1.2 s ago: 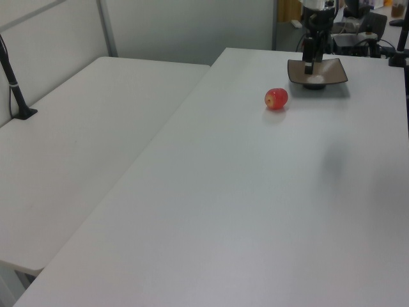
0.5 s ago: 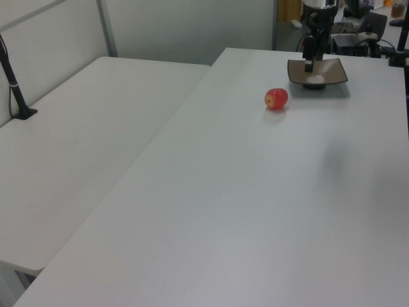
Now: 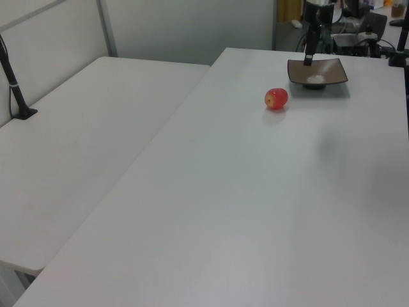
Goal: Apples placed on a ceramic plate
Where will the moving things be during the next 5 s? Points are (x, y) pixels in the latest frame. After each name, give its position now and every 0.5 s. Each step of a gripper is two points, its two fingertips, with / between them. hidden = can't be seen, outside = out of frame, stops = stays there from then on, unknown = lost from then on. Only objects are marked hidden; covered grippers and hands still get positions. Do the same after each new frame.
red apple: (276, 98) (276, 98) (276, 98) (276, 98) (276, 98) (276, 98) (275, 94) (280, 79) (295, 58) (325, 67) (318, 73)
gripper: (310, 52)/(307, 65) (294, 53)/(302, 69) (282, 63)/(294, 80) (280, 76)/(292, 93) (274, 82)/(285, 99) (273, 88)/(283, 104) (273, 90)/(281, 102) (274, 67)/(281, 80) (294, 49)/(299, 62) (308, 48)/(314, 66) (308, 49)/(314, 67)

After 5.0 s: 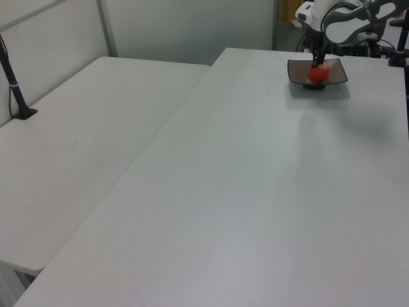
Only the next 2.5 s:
gripper: (308, 49)/(314, 66) (317, 53)/(316, 68) (318, 49)/(311, 61) (306, 59)/(295, 70) (302, 74)/(294, 86) (311, 66)/(305, 79)

